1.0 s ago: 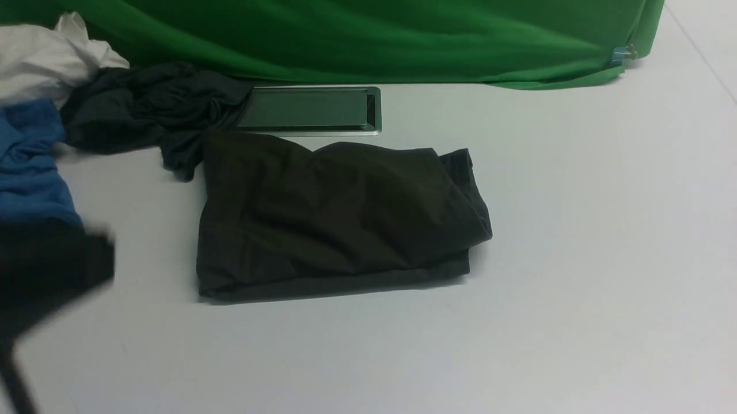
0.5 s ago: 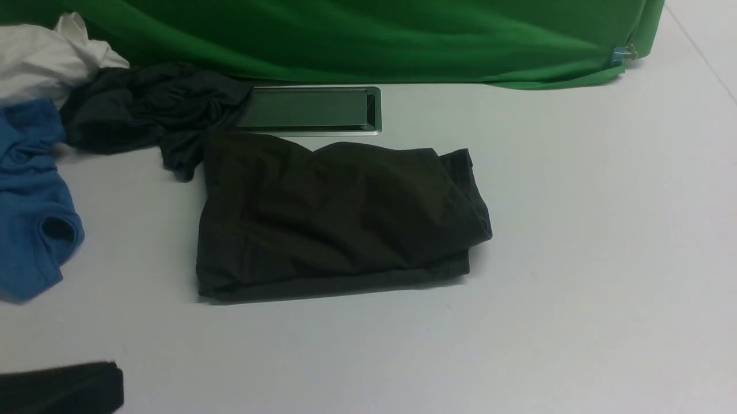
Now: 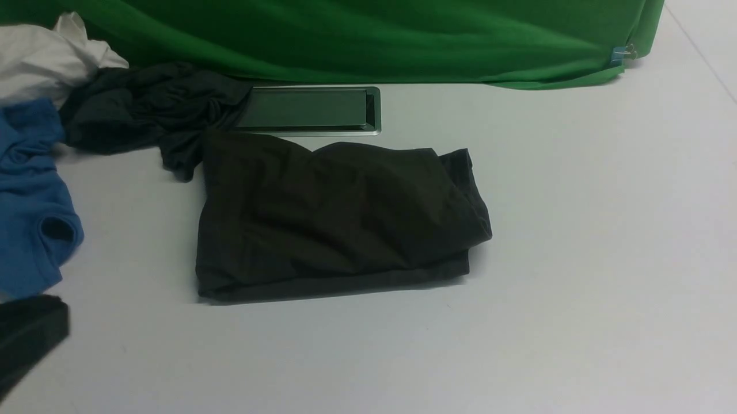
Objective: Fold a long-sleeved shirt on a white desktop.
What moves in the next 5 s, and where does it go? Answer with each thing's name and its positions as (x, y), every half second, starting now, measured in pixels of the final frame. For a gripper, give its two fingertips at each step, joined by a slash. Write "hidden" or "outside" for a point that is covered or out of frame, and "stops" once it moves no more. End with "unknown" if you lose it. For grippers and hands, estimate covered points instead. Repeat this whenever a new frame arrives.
robot's left gripper: (50, 320)/(53, 322) outside (58, 361)/(60, 361) (31, 353)/(33, 354) (21, 353)/(23, 353) (20, 353)/(23, 353) (20, 353)/(23, 353) (20, 352)/(23, 353) (20, 352)/(23, 353) (20, 352)/(23, 352) (27, 352)/(29, 352)

